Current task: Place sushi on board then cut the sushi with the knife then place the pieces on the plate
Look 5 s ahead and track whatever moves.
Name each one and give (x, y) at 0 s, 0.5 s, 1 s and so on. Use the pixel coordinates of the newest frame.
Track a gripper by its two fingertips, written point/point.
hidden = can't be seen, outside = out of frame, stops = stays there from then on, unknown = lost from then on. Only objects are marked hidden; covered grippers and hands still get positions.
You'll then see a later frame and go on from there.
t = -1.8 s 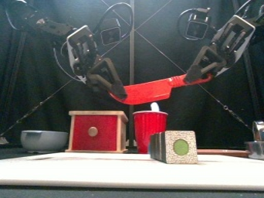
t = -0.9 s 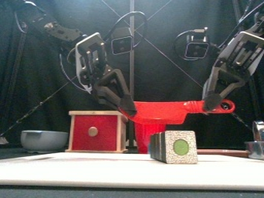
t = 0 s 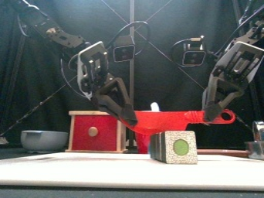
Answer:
red plastic knife: (173, 121) (173, 121) (173, 122) (173, 128) (173, 140) (171, 140) (169, 128) (171, 124) (172, 121) (174, 125) (175, 138)
left gripper: (135, 125)/(126, 122) (135, 125)/(126, 122) (135, 127)/(126, 124) (134, 134)/(126, 130) (133, 146)/(126, 142) (133, 146)/(126, 141) (132, 133)/(125, 130) (132, 130)/(124, 127) (133, 127)/(124, 124) (133, 131)/(124, 127) (132, 145)/(124, 140)
right gripper: (207, 121)/(206, 124) (207, 121)/(206, 124) (207, 121)/(206, 124) (207, 128)/(207, 130) (208, 140)/(206, 141) (203, 140)/(202, 141) (201, 127)/(200, 129) (205, 123)/(204, 125) (210, 119)/(208, 121) (213, 123)/(211, 125) (214, 138)/(212, 140)

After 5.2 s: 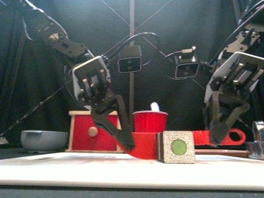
red plastic knife: (175, 143) (175, 144) (174, 141) (178, 117) (180, 110) (181, 116) (183, 125) (185, 135) (187, 136) (192, 112) (196, 88)
left gripper: (132, 150)/(124, 145) (132, 150)/(125, 145) (132, 148)/(124, 143) (135, 121)/(126, 118) (138, 116)/(127, 113) (139, 122)/(128, 119) (139, 130)/(128, 126) (138, 139)/(128, 134) (138, 138)/(129, 134) (142, 108)/(135, 112) (146, 79)/(142, 90)
right gripper: (215, 144)/(212, 145) (214, 144)/(211, 146) (212, 140)/(210, 142) (220, 119)/(217, 122) (225, 109)/(221, 112) (226, 113)/(222, 116) (229, 124)/(225, 126) (233, 135)/(228, 138) (236, 139)/(231, 141) (239, 116)/(234, 119) (242, 93)/(236, 97)

